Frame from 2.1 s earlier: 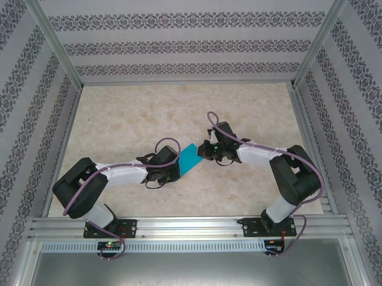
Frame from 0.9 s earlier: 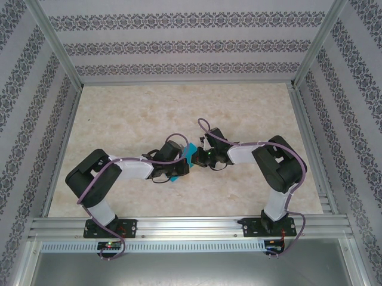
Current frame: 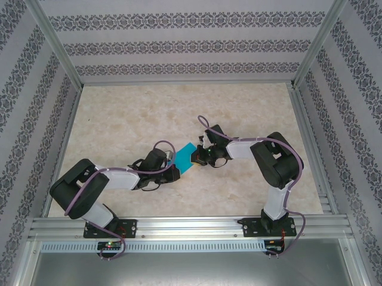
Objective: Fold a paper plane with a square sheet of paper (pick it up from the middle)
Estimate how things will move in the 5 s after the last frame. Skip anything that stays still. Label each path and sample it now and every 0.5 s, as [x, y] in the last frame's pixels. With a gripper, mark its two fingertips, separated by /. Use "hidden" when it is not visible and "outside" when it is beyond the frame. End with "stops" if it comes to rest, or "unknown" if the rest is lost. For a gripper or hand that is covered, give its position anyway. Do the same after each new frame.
robot's left gripper: [179, 176]/[179, 176] [177, 179]/[177, 179] [171, 182]/[171, 182] [150, 162]/[158, 157] [144, 165]/[155, 158] [146, 166]/[158, 159] [154, 171]/[167, 166] [156, 171]/[168, 166] [165, 173]/[174, 169] [170, 177]/[180, 173] [171, 182]/[182, 177]
robot's right gripper: [192, 162]/[192, 162] [192, 162]/[192, 162] [193, 159]/[193, 159] [181, 155]/[181, 155] [170, 167]/[172, 167] [181, 169]/[186, 168] [183, 162]/[188, 162] [183, 177]/[186, 177] [187, 166]/[191, 167] [190, 161]/[194, 162] [189, 159]/[193, 160]

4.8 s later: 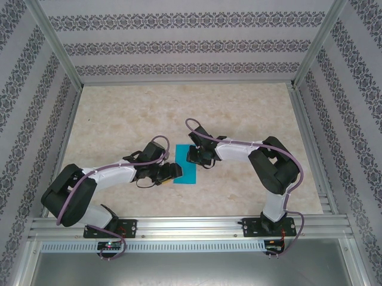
robot's left gripper: [170, 180]/[181, 176] [173, 182]/[183, 177] [175, 182]/[185, 178] [180, 175]/[189, 171] [183, 171]/[186, 170] [183, 172]/[183, 172] [183, 172]/[183, 172] [183, 171]/[184, 171] [186, 170]/[186, 170] stops
robot's right gripper: [190, 160]/[193, 161] [189, 159]/[192, 160] [189, 159]/[192, 160] [188, 159]/[191, 160] [187, 158]/[190, 159] [187, 166]/[191, 167] [184, 170]/[187, 171] [188, 168]/[189, 168] [191, 167]/[191, 167] stops

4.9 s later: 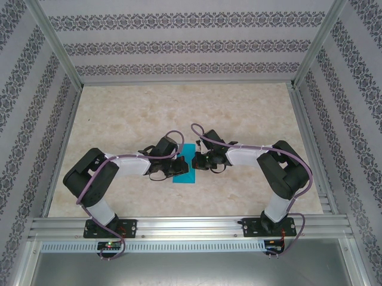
robot's right gripper: [193, 167]/[193, 167] [193, 167]/[193, 167] [193, 167]/[193, 167] [193, 167]/[193, 167] [193, 166]/[193, 166] [193, 166]/[193, 166] [192, 166]/[193, 166] [194, 158]/[197, 159] [189, 176]/[190, 176] [191, 179]/[191, 179] [192, 179]/[193, 179]

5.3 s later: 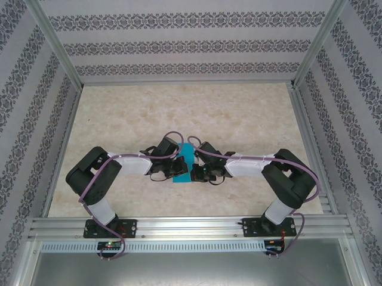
robot's left gripper: [187, 172]/[187, 172] [187, 172]/[187, 172] [186, 172]/[186, 172] [186, 171]/[186, 171] [186, 171]/[186, 171] [186, 168]/[187, 168] [183, 170]/[184, 169] [178, 165]/[179, 165] [169, 157]/[170, 157] [179, 162]/[179, 162] [178, 165]/[178, 165]

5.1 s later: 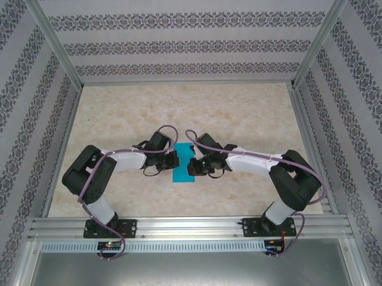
teal folded paper: [183, 163] [183, 163] [183, 163] [183, 163] [183, 162] [184, 162] [184, 162] [184, 161] [184, 160] [182, 157] [167, 138]
robot's left gripper: [178, 165]/[178, 165] [178, 165]/[178, 165] [178, 165]/[178, 165] [177, 165]/[178, 165] [178, 164]/[178, 164] [176, 157]/[182, 155] [174, 167]/[180, 164] [178, 168]/[184, 165] [183, 166]/[187, 164] [185, 160]/[185, 160] [170, 142]/[170, 142]
robot's right gripper: [189, 174]/[190, 173] [184, 173]/[184, 173] [182, 173]/[182, 173] [189, 180]/[190, 180] [195, 178]/[195, 178] [192, 160]/[197, 161] [190, 162]/[191, 162] [194, 162]/[194, 162] [193, 162]/[195, 163] [200, 145]/[215, 149] [225, 140]/[243, 148]

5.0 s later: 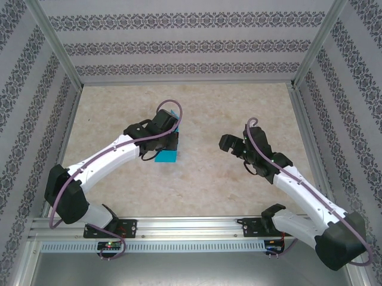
teal folded paper: [167, 138] [159, 130] [171, 141] [181, 151] [183, 154] [182, 154] [183, 156] [188, 160] stops
robot's left gripper: [172, 142]/[172, 142] [161, 143]/[162, 143] [176, 154]/[176, 154] [182, 157]/[189, 160] [169, 146]/[187, 146] [136, 160]/[155, 153] [135, 163]/[154, 155] [145, 163]/[159, 157] [179, 163]/[183, 162] [183, 163]/[185, 162] [183, 163]/[184, 163]
robot's right gripper: [223, 141]/[242, 148] [235, 145]/[254, 155] [243, 149]/[261, 161] [242, 151]/[259, 162] [227, 155]/[239, 160] [175, 152]/[181, 152] [169, 161]/[174, 161] [178, 171]/[184, 170] [197, 165]/[207, 167] [195, 167]/[204, 170] [194, 173]/[202, 176]

